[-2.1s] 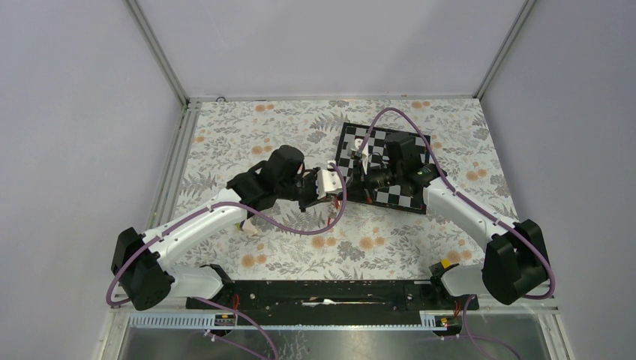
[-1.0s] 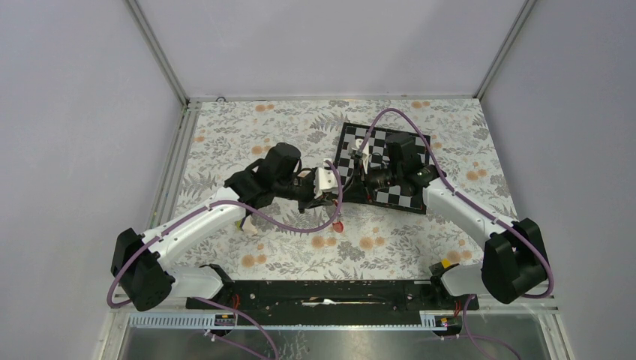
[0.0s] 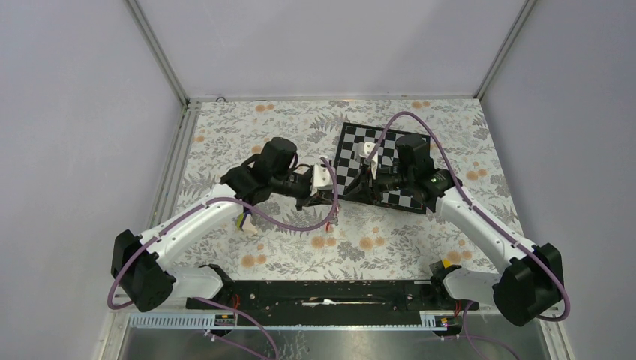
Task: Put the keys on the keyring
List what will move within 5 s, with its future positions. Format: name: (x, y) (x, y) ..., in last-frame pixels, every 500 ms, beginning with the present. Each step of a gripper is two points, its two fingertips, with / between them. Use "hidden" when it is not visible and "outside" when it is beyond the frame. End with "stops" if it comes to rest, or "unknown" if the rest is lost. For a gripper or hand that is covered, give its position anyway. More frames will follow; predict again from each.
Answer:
keyring with red tag: (331, 217) (335, 214) (339, 216) (340, 215) (344, 214) stops
red-headed key: (337, 209) (341, 206) (342, 208) (343, 207) (347, 206) stops
robot's left gripper: (334, 202)/(334, 202) (338, 198)/(338, 198) (340, 198)/(340, 198) (341, 197)/(341, 197) (339, 191)/(339, 201) (338, 190)/(337, 208) (345, 187)/(344, 200) (346, 194)/(346, 202) (347, 196)/(347, 201) stops
robot's right gripper: (345, 198)/(345, 191) (344, 200)/(344, 192) (342, 199)/(342, 194) (342, 198)/(342, 198) (345, 195)/(345, 195) (348, 197)/(348, 197) (354, 200)/(354, 200) stops

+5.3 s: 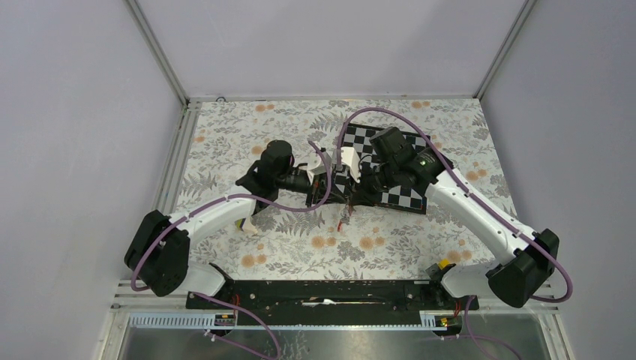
robot's right gripper: (350, 203)/(351, 200) (353, 199)/(356, 186) (348, 200)/(349, 192) (347, 198)/(347, 196) (347, 198)/(347, 198) (347, 199)/(347, 199) (347, 205)/(347, 202) (348, 202)/(348, 197) (347, 200)/(347, 200) stops

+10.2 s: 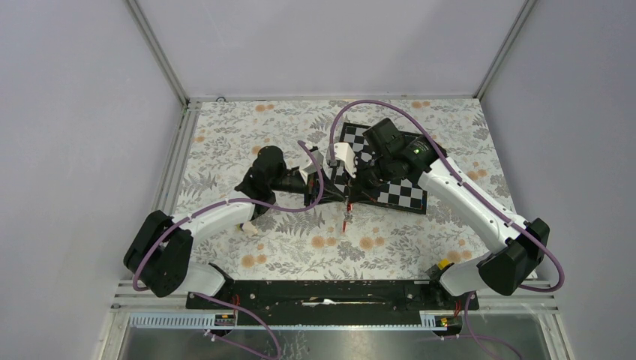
robot's right gripper: (350, 200)/(350, 200) (350, 202)/(351, 195) (351, 206)/(352, 198) (346, 210)/(346, 206) (346, 209)/(346, 209) (344, 209)/(344, 209) (344, 210)/(344, 209) (345, 213)/(346, 205) (344, 210)/(344, 201) stops

